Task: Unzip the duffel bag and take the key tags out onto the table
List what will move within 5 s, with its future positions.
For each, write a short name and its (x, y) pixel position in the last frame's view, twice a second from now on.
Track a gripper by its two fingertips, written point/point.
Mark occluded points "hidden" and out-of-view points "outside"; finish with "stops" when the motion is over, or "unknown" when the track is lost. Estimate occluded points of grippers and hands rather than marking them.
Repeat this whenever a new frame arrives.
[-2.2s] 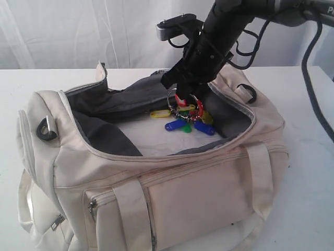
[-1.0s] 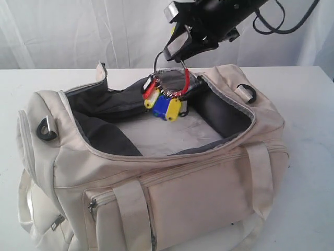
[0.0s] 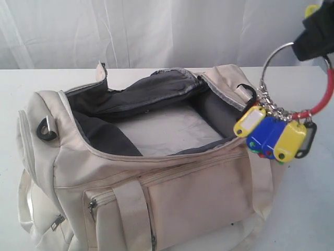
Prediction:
ring of colorful key tags: (283, 112) (296, 191) (296, 206) (289, 220) (277, 215) (275, 215) (279, 219) (279, 229) (279, 237) stops
robot's right gripper: (295, 51)/(307, 46) (309, 143)/(322, 138) (308, 165)/(321, 160) (278, 179)/(289, 175) (247, 168)/(257, 166) (259, 191)/(269, 188) (265, 176)/(274, 171) (261, 184)/(284, 173) (274, 157)/(297, 148) (298, 204)/(298, 204) (283, 236)/(283, 236)

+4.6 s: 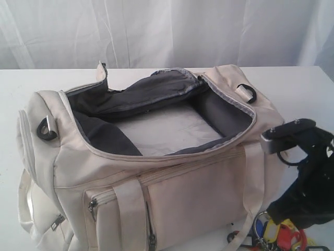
ring of colorful key tags: (279, 237) (278, 235) (277, 233) (277, 231) stops
robot's right gripper: (297, 220)/(297, 220) (280, 236)/(280, 236) (279, 216)/(279, 216) (293, 195)/(293, 195) (315, 117)/(315, 117) outside stops

